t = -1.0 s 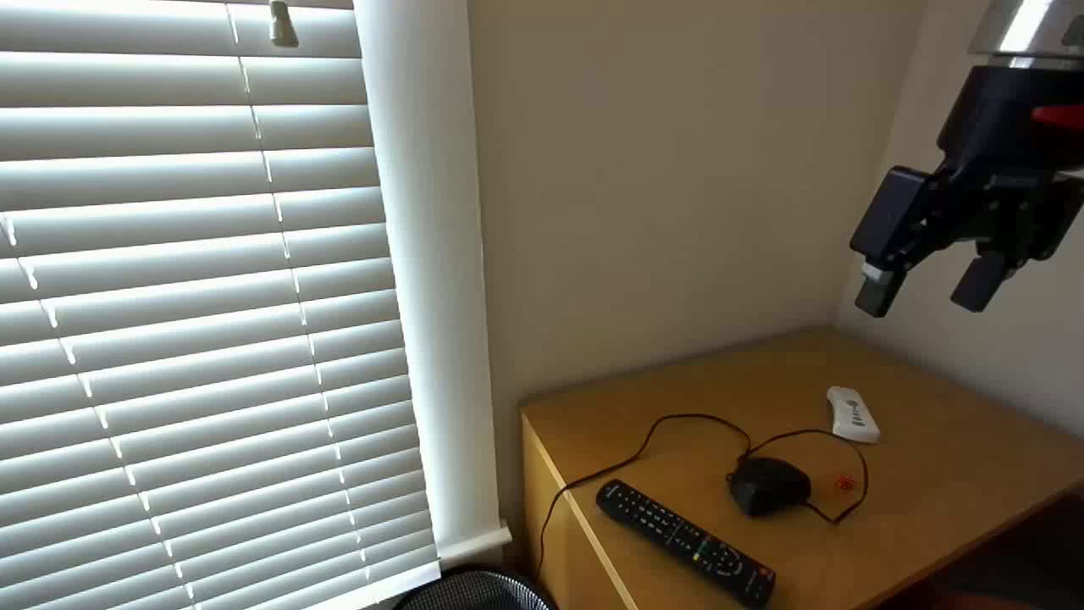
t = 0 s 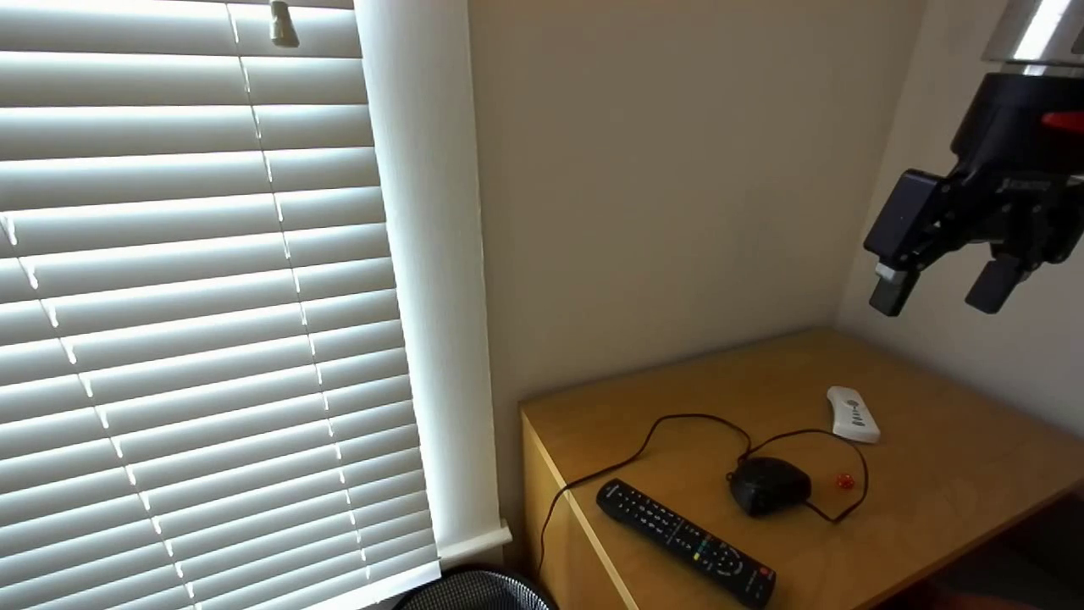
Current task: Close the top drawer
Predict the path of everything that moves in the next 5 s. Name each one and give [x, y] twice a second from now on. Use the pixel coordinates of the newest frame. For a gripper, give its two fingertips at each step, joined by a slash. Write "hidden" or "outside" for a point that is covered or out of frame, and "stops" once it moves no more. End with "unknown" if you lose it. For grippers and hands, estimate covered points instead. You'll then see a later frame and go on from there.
black robot gripper: [882, 310]/[981, 307] [980, 395]/[1060, 396] [1059, 490]/[1082, 495] outside outside outside outside outside outside outside outside

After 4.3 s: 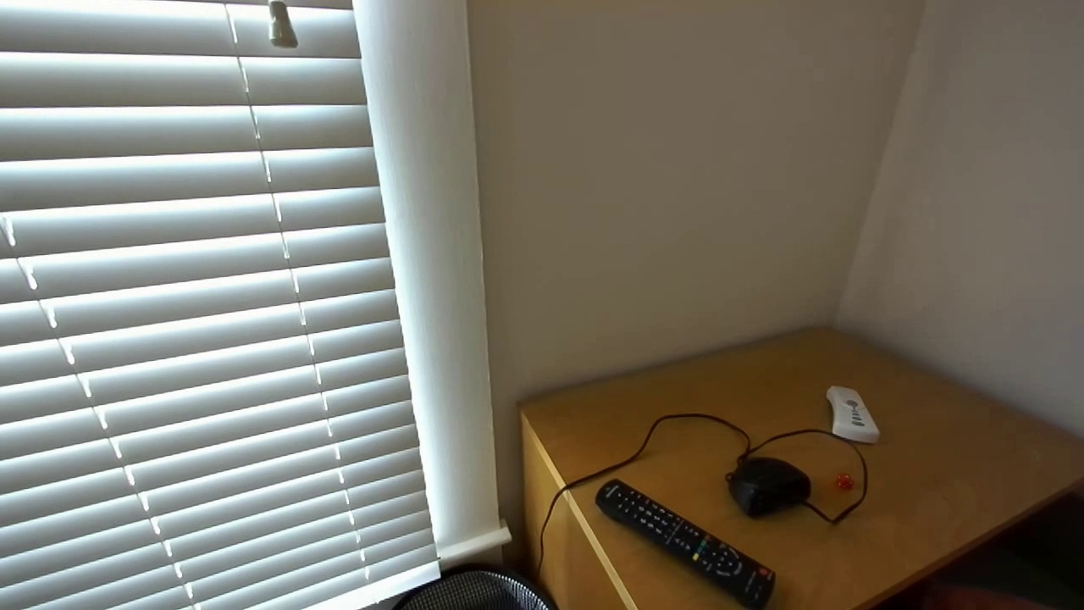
black robot gripper: outside outside outside outside outside outside [979, 588]/[977, 579] [998, 588]/[996, 579] [1021, 588]/[1018, 579] [1044, 588]/[1040, 579] [1039, 591]/[1035, 583]

